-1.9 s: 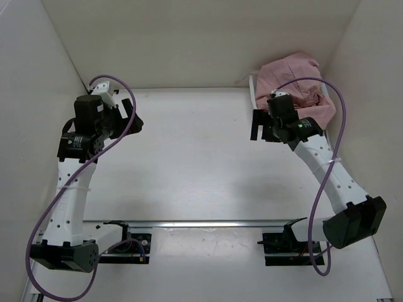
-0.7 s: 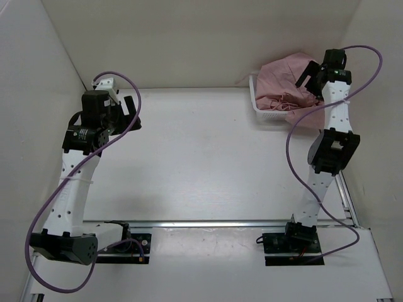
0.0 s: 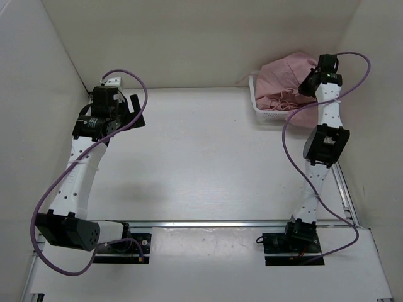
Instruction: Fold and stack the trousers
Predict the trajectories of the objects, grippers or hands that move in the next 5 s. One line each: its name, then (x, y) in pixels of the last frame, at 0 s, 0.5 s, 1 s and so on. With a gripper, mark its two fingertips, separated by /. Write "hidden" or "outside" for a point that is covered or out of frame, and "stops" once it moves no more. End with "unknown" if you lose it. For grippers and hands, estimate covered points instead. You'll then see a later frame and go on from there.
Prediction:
pink trousers: (292, 89) (295, 85) (239, 169) (222, 195) (222, 195) (225, 193) (241, 159) (253, 147) (256, 151) (256, 151) (242, 134)
robot's left gripper: (120, 124)/(142, 120) (111, 123)/(135, 118) (106, 112)/(130, 106) (145, 167)/(165, 163) (156, 212)/(174, 204) (169, 209)/(169, 209) (175, 72)/(175, 72) (177, 138)/(195, 132) (197, 126)/(214, 121) (207, 131)/(207, 131) (203, 124)/(203, 124)
robot's right gripper: (300, 92)/(300, 92) (290, 29)/(290, 29) (235, 117)/(239, 116) (243, 156)/(256, 157) (206, 206)/(222, 203) (218, 195)/(218, 195) (225, 73)/(225, 73) (286, 140)/(308, 150) (266, 163)/(281, 176) (255, 149)/(263, 166) (253, 142)/(253, 142)

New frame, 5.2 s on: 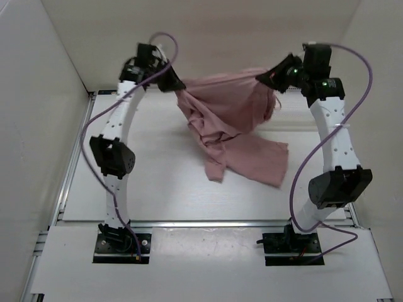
pink trousers: (234, 125) (203, 135) (201, 164) (201, 170) (190, 163) (175, 160) (166, 155) (166, 145) (169, 144) (174, 130) (197, 114)
robot's left gripper: (183, 87)/(183, 87) (159, 108)/(175, 107) (138, 141)/(138, 141) (126, 182)/(140, 167) (120, 157)/(120, 157) (102, 116)/(102, 116) (105, 123)/(105, 123) (100, 116)/(100, 116) (100, 118)/(100, 118) (96, 117)/(96, 117) (83, 86)/(83, 86)
robot's right gripper: (259, 77)/(259, 77) (291, 112)/(295, 115) (290, 146)/(301, 155) (267, 189)/(281, 206) (269, 181)/(283, 197) (258, 189)/(272, 205) (242, 195)/(242, 195) (246, 127)/(258, 134) (240, 150)/(255, 160) (252, 130)/(252, 130) (302, 69)/(302, 69)

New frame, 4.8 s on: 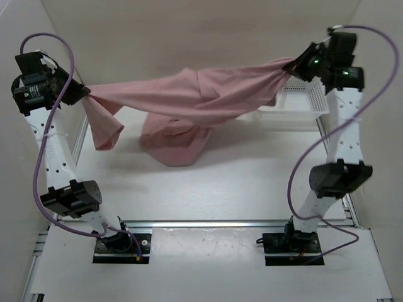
pink trousers: (184, 107) (211, 121) (222, 122) (219, 128) (220, 117) (207, 121) (214, 153) (220, 164) stops
robot's left gripper: (88, 90)/(88, 90) (74, 83)/(74, 83) (72, 84)/(72, 84) (73, 90)/(73, 90) (87, 79)/(87, 79) (80, 72)/(91, 63) (112, 137)/(112, 137) (116, 148)/(125, 140) (120, 144)/(127, 138) (126, 146)/(126, 146) (122, 137)/(122, 137)
robot's right gripper: (283, 68)/(283, 68) (313, 82)/(313, 82) (314, 88)/(314, 88) (319, 97)/(319, 97) (302, 87)/(302, 87) (307, 88)/(307, 88) (297, 167)/(305, 175) (276, 180)/(277, 181) (272, 177)/(275, 180) (272, 174)/(275, 177) (273, 174)/(275, 176)

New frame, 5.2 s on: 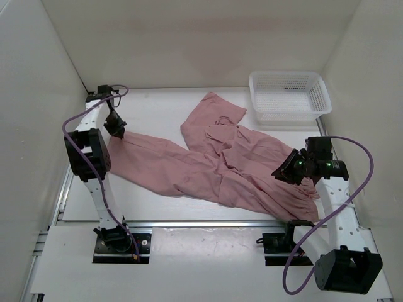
pink trousers: (220, 163) (214, 160) (210, 157) (208, 152) (203, 130) (213, 130) (212, 144) (211, 144) (209, 134) (210, 115) (217, 141)
robot's left gripper: (121, 138)/(121, 138) (99, 107)/(99, 107) (96, 106)/(96, 106) (96, 106)/(96, 106) (84, 98)/(84, 98) (88, 132)/(88, 132) (86, 128)/(86, 128) (86, 127)/(86, 127) (85, 116)/(85, 116) (79, 92)/(79, 92) (96, 141)/(98, 138)
robot's right gripper: (273, 174)/(275, 176) (265, 185)/(276, 198) (259, 199)/(269, 213) (263, 198)/(270, 207) (282, 135)/(282, 135) (303, 127)/(317, 141) (285, 169)/(295, 179) (281, 180)/(289, 191) (292, 162)/(292, 162) (321, 120)/(321, 120) (304, 179)/(304, 179)

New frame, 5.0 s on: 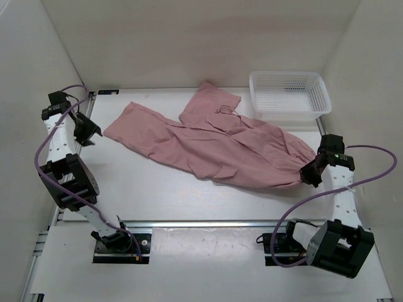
pink trousers: (217, 142) (218, 138) (220, 131) (221, 119) (220, 137) (212, 158) (211, 160) (211, 160) (210, 161) (205, 165) (203, 166)
robot's left gripper: (94, 143)/(100, 136) (106, 157)/(118, 143) (123, 142)/(131, 134) (112, 94)/(112, 94) (90, 112)/(90, 112) (99, 119)/(112, 107) (167, 115)/(183, 110) (173, 122)/(189, 117) (190, 124)/(190, 124) (164, 125)/(165, 124) (151, 121)/(153, 120)
robot's right gripper: (303, 180)/(303, 180) (304, 173)/(304, 173) (302, 173)/(302, 173) (316, 126)/(316, 126) (309, 159)/(310, 160) (311, 164)/(319, 175) (291, 152)/(300, 162) (287, 149)/(296, 159) (290, 159)/(290, 159) (290, 160)/(290, 160) (295, 164)/(295, 164)

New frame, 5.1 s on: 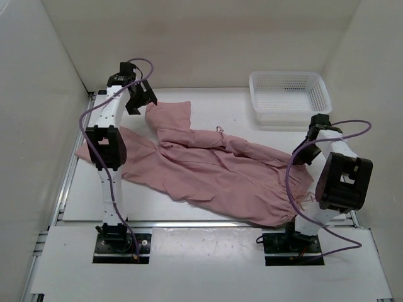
pink trousers: (203, 166) (198, 164) (193, 161) (187, 161) (184, 161) (184, 160) (186, 158) (188, 154) stops
robot's left gripper: (141, 114)/(156, 105) (150, 120)/(152, 119) (118, 93)/(118, 93) (99, 95)/(99, 95) (104, 94)/(104, 94) (106, 94)/(106, 94) (101, 93)/(101, 93) (92, 94)/(92, 94) (113, 110)/(128, 100) (106, 97)/(110, 95) (117, 135)/(132, 126)
robot's right gripper: (295, 164)/(295, 164) (295, 164)/(295, 164) (299, 158)/(299, 158) (308, 151)/(308, 151) (270, 149)/(278, 159) (267, 149)/(270, 155) (289, 138)/(289, 138) (305, 151)/(305, 151) (302, 126)/(313, 140) (300, 151)/(300, 151) (282, 158)/(286, 161)

